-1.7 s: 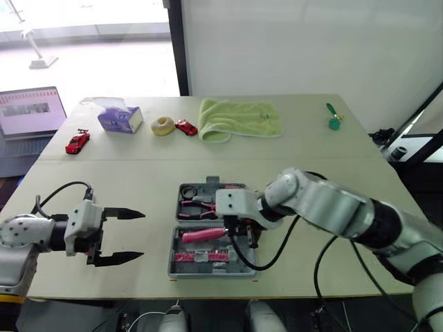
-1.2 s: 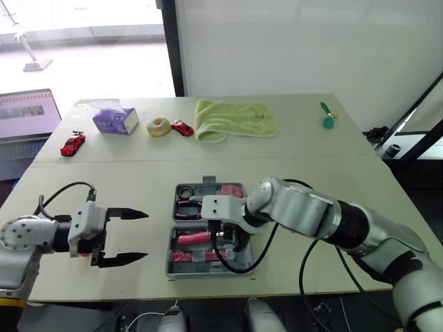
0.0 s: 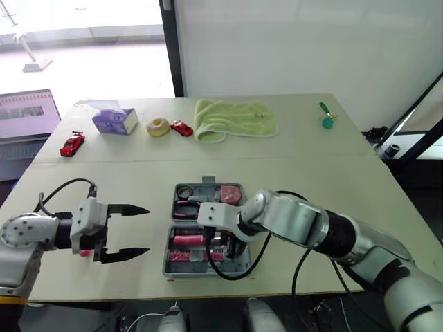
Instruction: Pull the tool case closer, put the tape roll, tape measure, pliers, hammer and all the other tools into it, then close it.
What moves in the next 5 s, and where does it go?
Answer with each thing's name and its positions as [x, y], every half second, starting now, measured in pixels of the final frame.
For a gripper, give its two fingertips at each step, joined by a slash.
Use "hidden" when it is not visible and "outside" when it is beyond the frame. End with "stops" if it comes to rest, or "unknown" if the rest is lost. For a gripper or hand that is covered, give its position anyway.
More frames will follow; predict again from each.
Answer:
left gripper: [150, 212]/[150, 249] [147, 215]/[146, 252] [144, 218]/[142, 255] stops
right gripper: [223, 237]/[223, 244] [221, 238]/[221, 245] [218, 240]/[218, 247] [217, 240]/[217, 247] [217, 239]/[217, 246] [218, 234]/[217, 252] [211, 233]/[211, 244] [207, 235]/[207, 241] stops

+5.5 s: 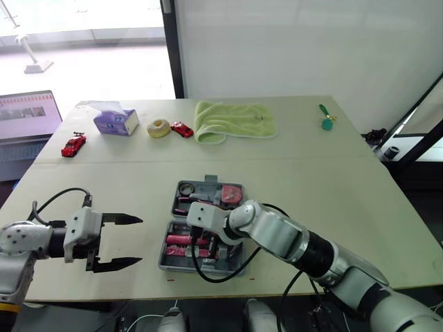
pink-handled screwdriver: hidden hidden hidden [89, 233] [92, 231] [92, 231] [94, 229] [96, 228] [98, 228] [102, 221] [137, 228]
left gripper: [143, 221]/[143, 259] [142, 216]/[145, 250] [141, 211]/[148, 241] [107, 218]/[120, 243] [38, 239]/[59, 259] [40, 237]/[64, 251] [64, 218]/[93, 214] [77, 221]/[99, 219] [90, 223]/[105, 225] [97, 220]/[106, 221] [133, 225]/[138, 229]
right gripper: [208, 239]/[208, 244] [214, 228]/[214, 233] [220, 217]/[221, 222] [279, 221]/[271, 228] [386, 239]/[361, 252] [357, 224]/[335, 242] [276, 203]/[265, 234] [266, 209]/[257, 241] [255, 214]/[248, 248] [257, 214]/[248, 247] [261, 222]/[253, 257]

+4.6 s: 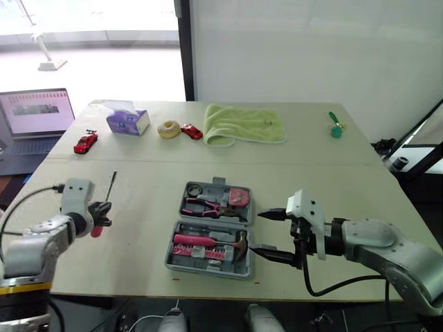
pink-handled screwdriver: [103, 210] [146, 233] [183, 251] [195, 259] [200, 264] [203, 264] stops
left gripper: [99, 207]/[109, 209] [142, 229]/[146, 234] [180, 247]/[179, 254] [192, 254]/[191, 261] [198, 259]/[197, 266] [201, 259]/[200, 266] [199, 253]/[198, 272] [201, 248]/[200, 259] [204, 251]/[203, 258] [208, 240]/[207, 245] [197, 221]/[195, 225]
right gripper: [258, 214]/[248, 247] [262, 224]/[254, 259] [267, 233]/[260, 270] [268, 238]/[261, 276] [267, 242]/[260, 281] [268, 243]/[260, 282] [268, 243]/[261, 280] [267, 243]/[260, 280] [267, 241]/[260, 279] [268, 232]/[258, 266] [265, 223]/[259, 243]

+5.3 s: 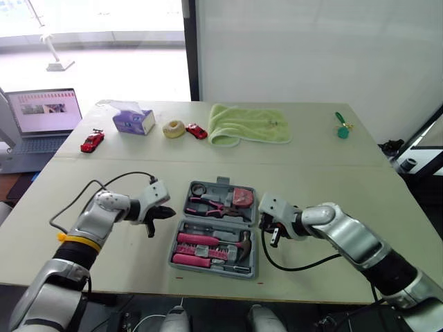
grey tool case: [215, 230] [214, 230] [212, 241] [211, 246] stops
pink-handled hammer: [215, 241] [213, 242] [211, 255] [210, 260] stops
pink-handled screwdriver: [206, 263] [204, 263] [203, 279] [203, 285] [204, 288] stops
black tape roll: [199, 190] [197, 191] [191, 200] [189, 204] stops
pink tape measure: [243, 198] [241, 198] [236, 205] [235, 208] stops
pink and black pliers: [216, 210] [214, 210] [209, 220] [208, 224] stops
left gripper: [175, 212]/[174, 214] [183, 216]/[181, 218] [179, 230]/[178, 233] [177, 235]/[176, 238] [179, 236]/[178, 239] [173, 234]/[172, 237] [165, 232]/[164, 234] [157, 229]/[155, 232] [175, 246]/[174, 250] [199, 269]/[199, 273] [200, 269]/[200, 273]
right gripper: [262, 222]/[262, 227] [251, 224]/[251, 229] [246, 232]/[246, 237] [245, 235]/[245, 240] [247, 238]/[247, 242] [254, 235]/[254, 239] [263, 230]/[263, 235] [271, 226]/[271, 231] [267, 223]/[267, 226] [259, 219]/[259, 222] [243, 208]/[244, 211]

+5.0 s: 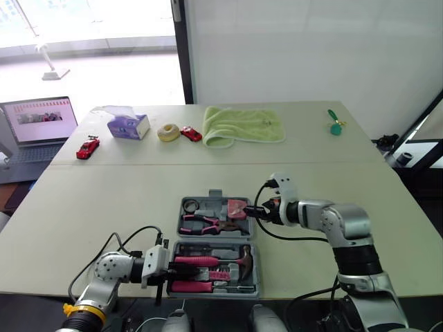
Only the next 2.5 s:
grey tool case: [214, 248] [210, 248] [209, 246] [208, 245] [206, 250] [206, 268]
black tape roll: [191, 206] [186, 207] [183, 204] [179, 201] [175, 202] hidden
pink tape measure: [237, 209] [233, 209] [233, 206] [231, 204] [230, 204] hidden
pink and black pliers: [210, 225] [206, 226] [206, 225] [203, 225] [201, 225] hidden
left gripper: [200, 269]/[200, 273] [196, 271]/[196, 275] [196, 271]/[196, 275] [190, 270]/[190, 274] [166, 264]/[166, 268] [125, 257]/[125, 260]
right gripper: [243, 208]/[244, 211] [230, 205]/[231, 208] [229, 194]/[230, 198] [228, 188]/[228, 192] [225, 198]/[226, 204] [226, 237]/[225, 251]

